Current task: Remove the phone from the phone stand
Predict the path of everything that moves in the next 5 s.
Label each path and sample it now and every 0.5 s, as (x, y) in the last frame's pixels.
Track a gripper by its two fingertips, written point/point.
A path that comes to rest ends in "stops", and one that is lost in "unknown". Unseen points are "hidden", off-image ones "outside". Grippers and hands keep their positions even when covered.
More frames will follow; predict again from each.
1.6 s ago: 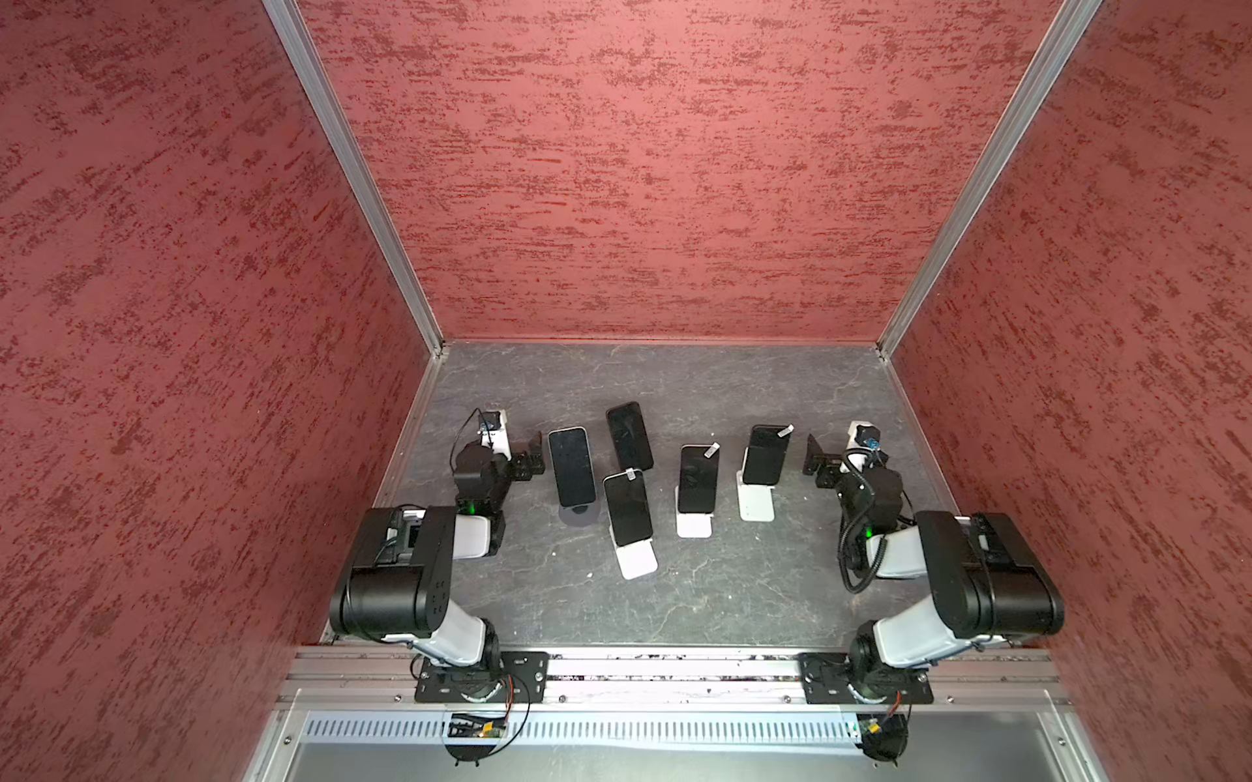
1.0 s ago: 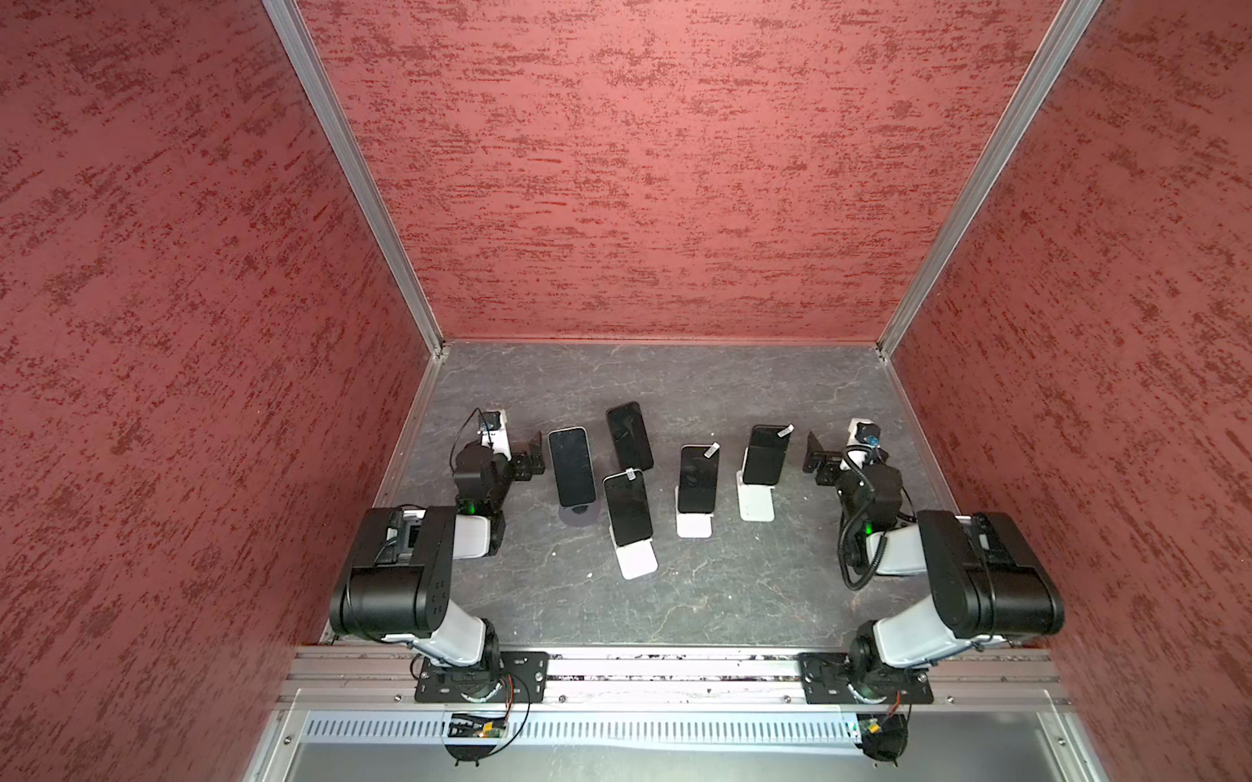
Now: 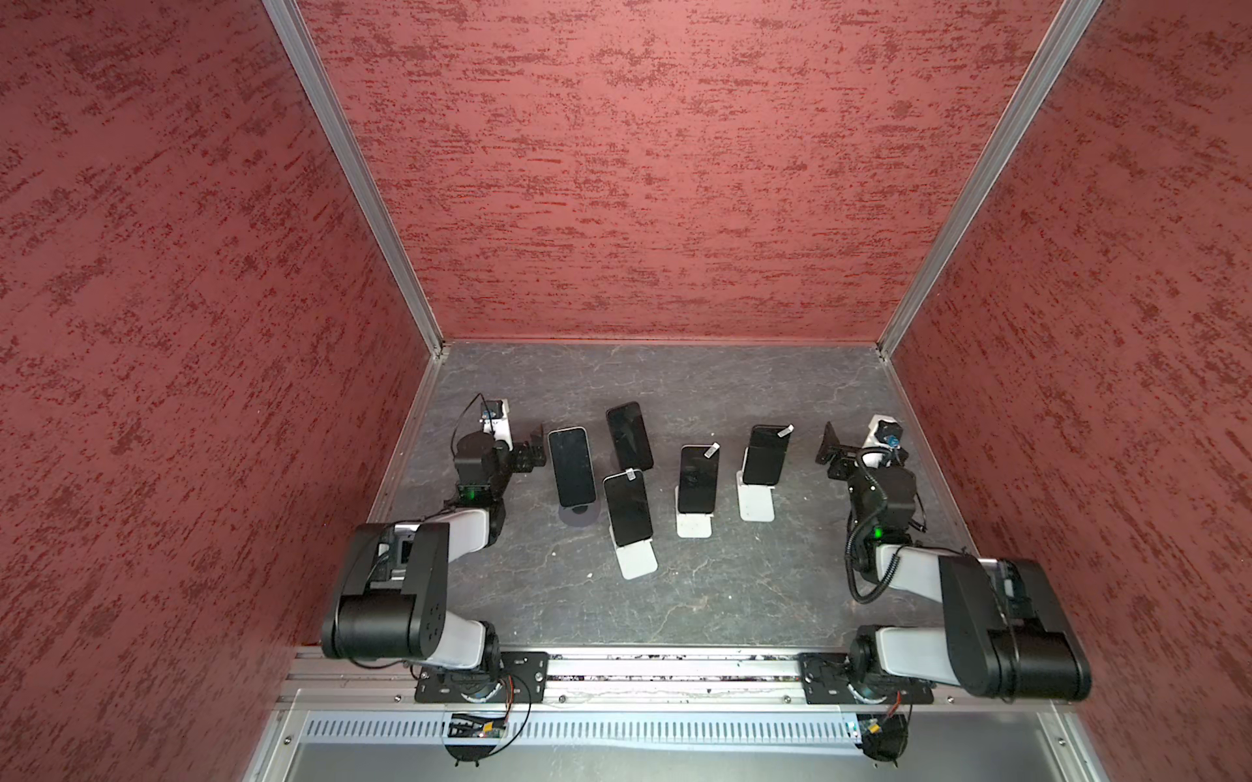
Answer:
robot's left gripper: (495, 427)/(540, 426) (472, 422)/(522, 412) (494, 429)/(549, 419) (539, 467)/(593, 464) (557, 468)/(611, 469) (557, 464)/(611, 466) (561, 461)/(616, 464) (565, 459)/(619, 462) (582, 457)/(634, 466) stops
robot's right gripper: (830, 423)/(879, 432) (844, 404)/(888, 425) (825, 415)/(867, 437) (805, 435)/(848, 453) (765, 459)/(807, 467) (747, 458)/(792, 460) (747, 442)/(793, 446) (744, 436)/(786, 440) (748, 434)/(783, 438) (747, 436)/(782, 438) (759, 411)/(797, 413)

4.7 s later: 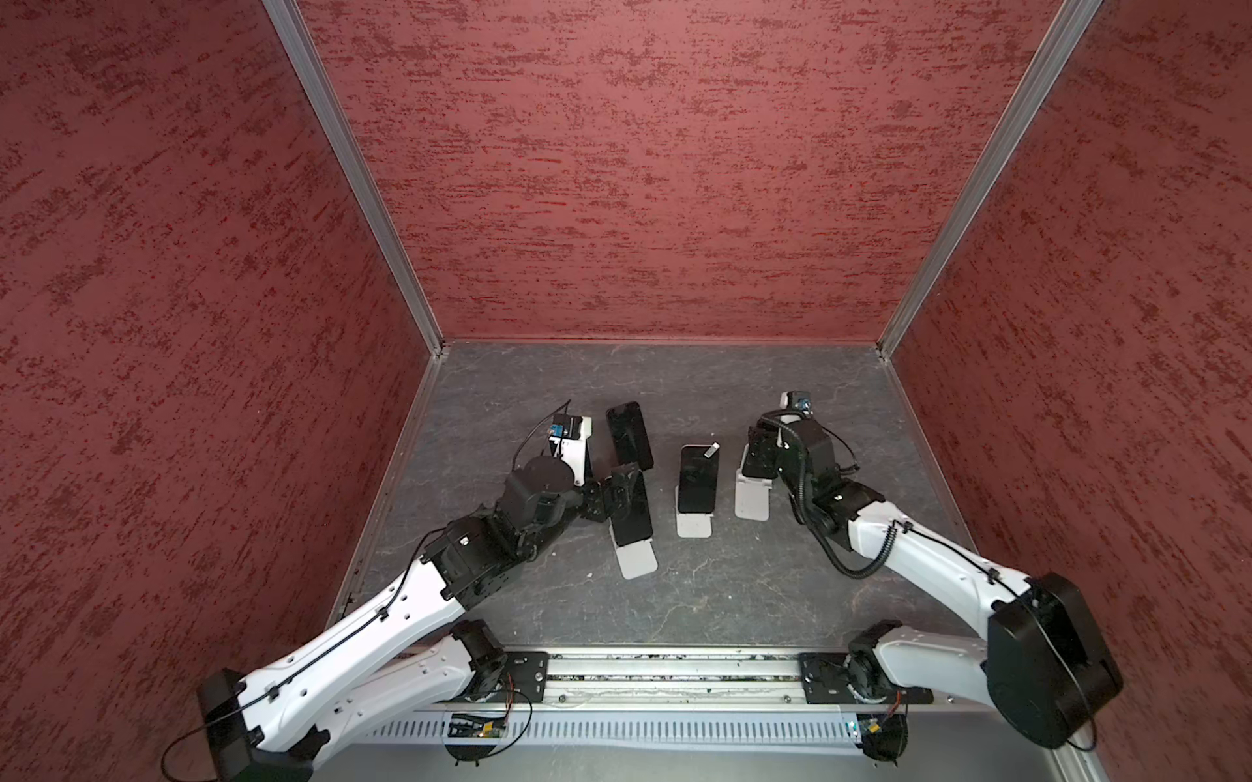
black phone: (765, 448) (785, 457) (805, 466) (826, 475) (816, 470) (809, 464) (801, 446) stops
robot's right gripper: (749, 430)/(785, 432) (766, 412)/(804, 413) (798, 414)/(838, 419) (815, 450)/(853, 457) (805, 450)/(840, 458) (799, 441)/(834, 447) (788, 424)/(820, 427) (778, 419)/(809, 421) stops

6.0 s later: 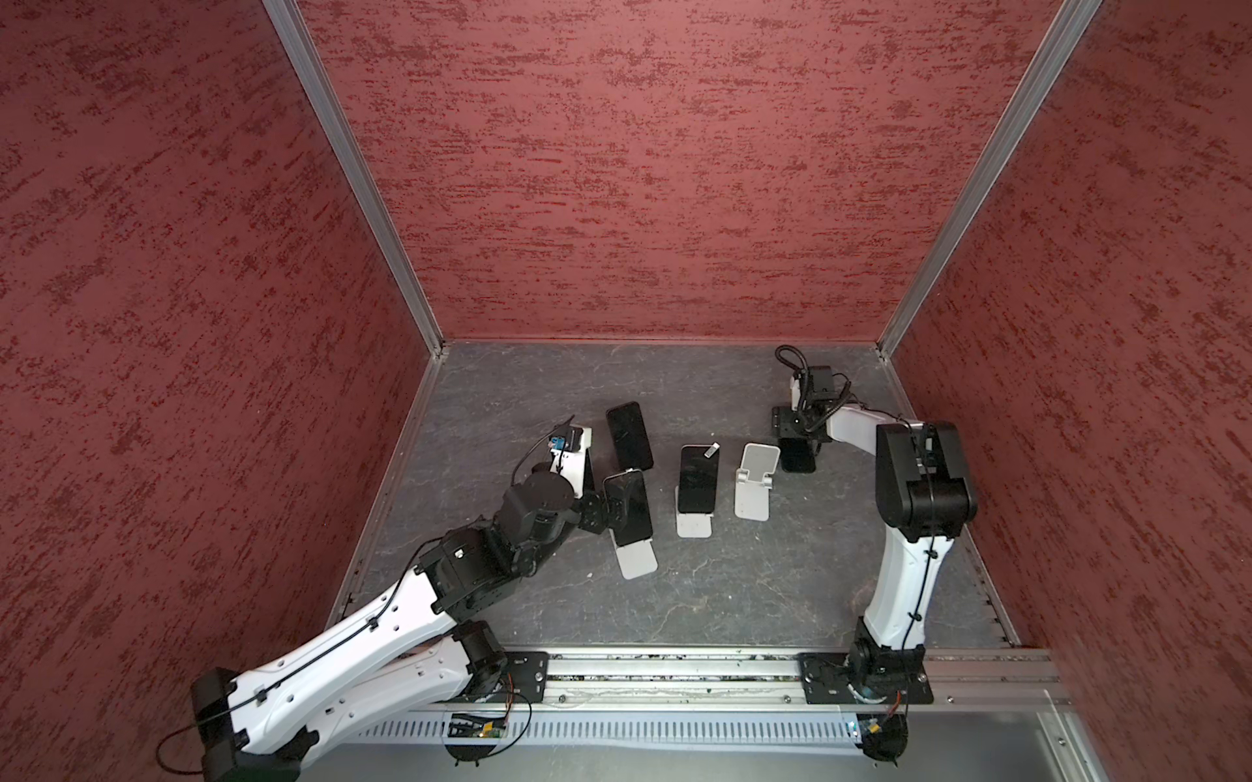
white phone stand: (755, 481) (755, 481) (755, 481) (755, 481) (755, 481) (755, 481) (755, 481) (754, 481) (750, 479) (740, 460) (735, 419)
robot's left gripper: (580, 462)/(633, 476) (579, 462)/(633, 476) (579, 462)/(633, 476) (585, 469)/(638, 485) (605, 474)/(655, 497) (615, 468)/(666, 493) stops
robot's right gripper: (777, 425)/(808, 425) (776, 425)/(811, 425) (776, 414)/(818, 418) (791, 408)/(835, 417) (794, 410)/(840, 422) (750, 434)/(796, 438) (740, 455)/(783, 459) (735, 452)/(774, 458) (743, 452)/(774, 457) (728, 441)/(758, 441) (722, 389)/(751, 387)

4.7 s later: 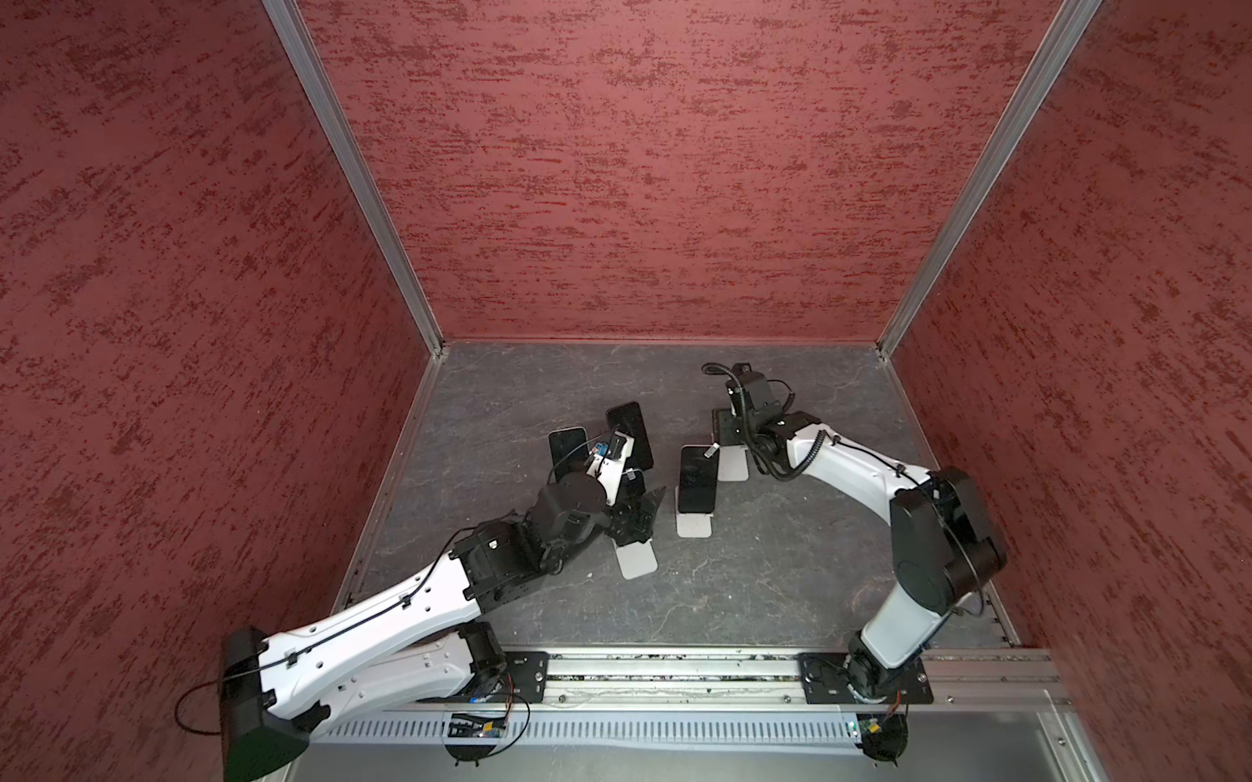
white phone stand: (732, 444) (738, 403) stops
robot's left gripper: (613, 465)/(664, 491) (612, 467)/(663, 492) (612, 468)/(663, 493) (610, 468)/(662, 493) (612, 475)/(664, 502) (605, 483)/(659, 507) (599, 493)/(654, 511) (586, 493)/(642, 509) stops
robot's right gripper: (718, 420)/(748, 418) (729, 380)/(757, 378) (736, 380)/(763, 379) (735, 380)/(762, 378) (731, 381)/(765, 379) (744, 357)/(784, 358) (770, 397)/(813, 403) (745, 438)/(789, 439) (716, 465)/(760, 461) (687, 485)/(732, 477) (678, 492)/(724, 483)

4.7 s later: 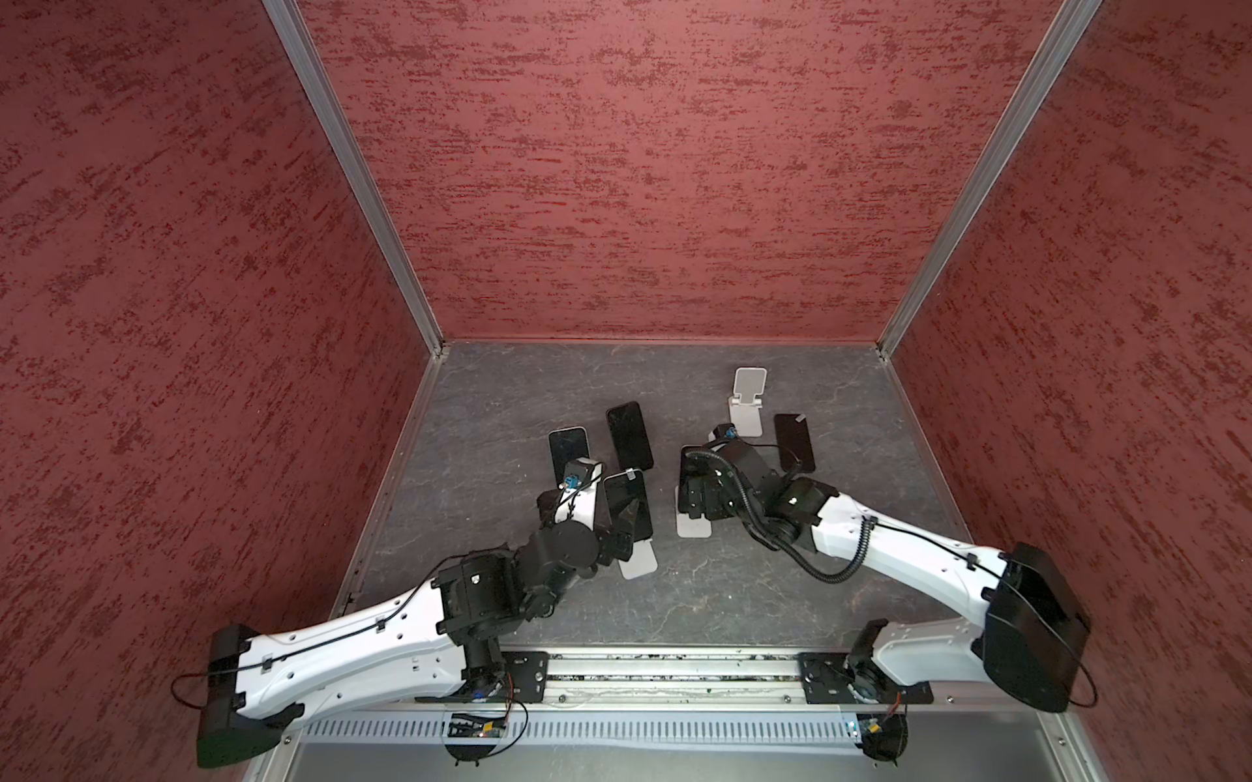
black phone: (698, 479) (698, 479) (698, 479) (698, 479) (697, 478) (713, 462) (741, 446) (771, 440) (796, 435) (817, 423) (837, 429)
robot's right gripper: (684, 491)/(730, 483) (676, 492)/(723, 484) (677, 489)/(723, 484) (678, 484)/(713, 482) (677, 484)/(712, 481) (687, 458)/(723, 452) (727, 445)/(765, 441) (751, 444)/(788, 443) (779, 439)/(815, 440) (802, 426)/(837, 428) (820, 430)/(856, 433)

